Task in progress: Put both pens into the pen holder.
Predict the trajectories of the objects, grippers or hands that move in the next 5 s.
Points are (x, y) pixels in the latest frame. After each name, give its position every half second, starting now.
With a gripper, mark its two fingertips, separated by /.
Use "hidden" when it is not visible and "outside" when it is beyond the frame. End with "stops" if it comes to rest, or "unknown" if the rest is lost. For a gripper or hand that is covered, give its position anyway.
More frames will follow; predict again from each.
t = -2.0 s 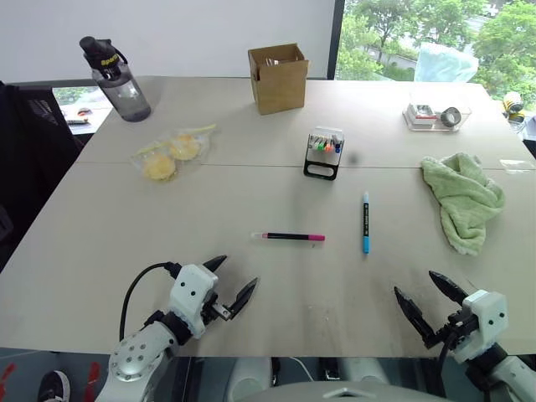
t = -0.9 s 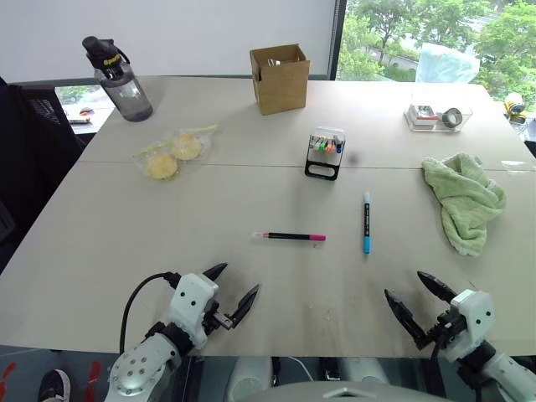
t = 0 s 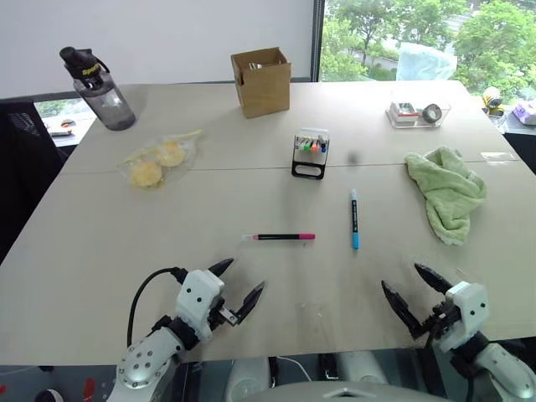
black pen with blue end: (355, 219) (355, 219) (358, 220) (352, 218) (352, 217) (336, 206) (324, 208) (311, 211) (300, 170) (304, 155) (310, 150)
left gripper: (234, 258)/(265, 281) (247, 259)/(271, 291) (237, 246)/(255, 286) (246, 237)/(265, 275) (257, 226)/(279, 259) (278, 210)/(299, 229) (295, 199)/(308, 211) (312, 188)/(317, 193) (317, 154)/(321, 163) (319, 147)/(321, 157) (323, 142)/(326, 151)
right gripper: (381, 281)/(415, 263) (369, 251)/(402, 234) (345, 232)/(376, 218) (356, 236)/(368, 230) (358, 236)/(367, 233) (346, 229)/(359, 219) (337, 234)/(356, 212) (328, 238)/(353, 204) (372, 229)/(403, 206) (369, 215)/(405, 193) (369, 212)/(406, 190)

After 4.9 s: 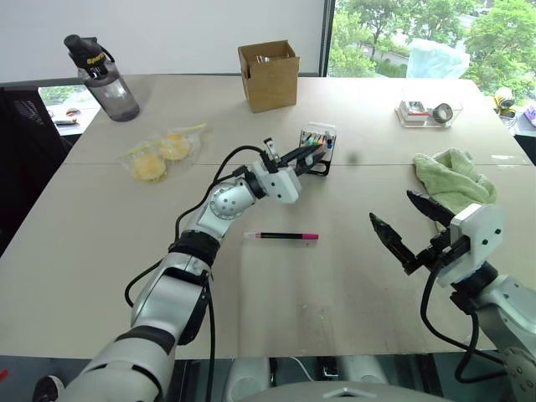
black pen with blue end: (309, 151) (311, 147) (314, 143) (317, 138) (319, 132) (314, 133) (326, 135) (325, 134) (322, 133) stops
black pen with pink end: (281, 236) (281, 236) (282, 236) (283, 235) (284, 234) (280, 235) (289, 233) (289, 231) (301, 202) (325, 162) (329, 148)
left gripper: (322, 144)/(326, 152) (323, 136)/(326, 144) (322, 129)/(328, 142) (316, 119)/(330, 143) (311, 109)/(332, 145) (296, 151)/(316, 187) (270, 196)/(280, 234) (273, 219)/(275, 235) (286, 205)/(288, 212) (306, 183)/(310, 189) (312, 174)/(315, 179)
right gripper: (369, 213)/(406, 190) (370, 212)/(407, 189) (369, 211)/(407, 188) (367, 210)/(406, 187) (366, 209)/(405, 186) (361, 216)/(396, 192) (348, 245)/(372, 216) (350, 255)/(376, 227) (346, 229)/(373, 209) (327, 137)/(350, 139) (332, 111)/(346, 116)

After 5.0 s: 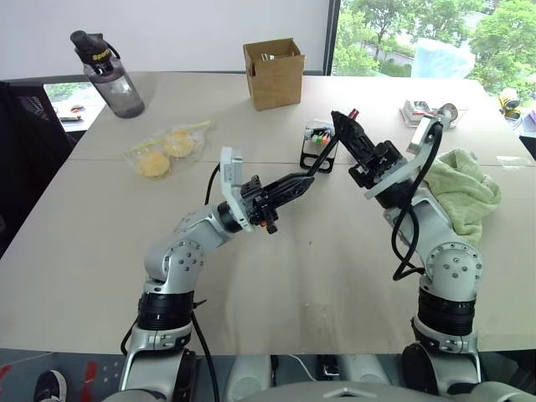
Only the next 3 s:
black pen with pink end: (329, 148) (307, 139) (290, 141) (294, 143) (298, 139) (301, 135) hidden
left gripper: (312, 174)/(315, 179) (278, 171)/(287, 188) (250, 175)/(266, 200) (235, 166)/(257, 186) (233, 166)/(255, 184) (231, 166)/(253, 184) (216, 153)/(241, 170)
right gripper: (332, 111)/(346, 116) (292, 119)/(300, 114) (263, 137)/(265, 124) (270, 142)/(271, 131) (274, 137)/(276, 127) (278, 131)/(281, 122) (274, 142)/(284, 100)

